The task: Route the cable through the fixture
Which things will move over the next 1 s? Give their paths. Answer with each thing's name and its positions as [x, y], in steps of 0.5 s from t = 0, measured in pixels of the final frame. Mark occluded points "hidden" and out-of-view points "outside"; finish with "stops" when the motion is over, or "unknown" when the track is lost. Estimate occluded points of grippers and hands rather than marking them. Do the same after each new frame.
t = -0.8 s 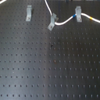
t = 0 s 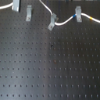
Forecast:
white cable with colored bands: [52, 15] [50, 16] [49, 17]

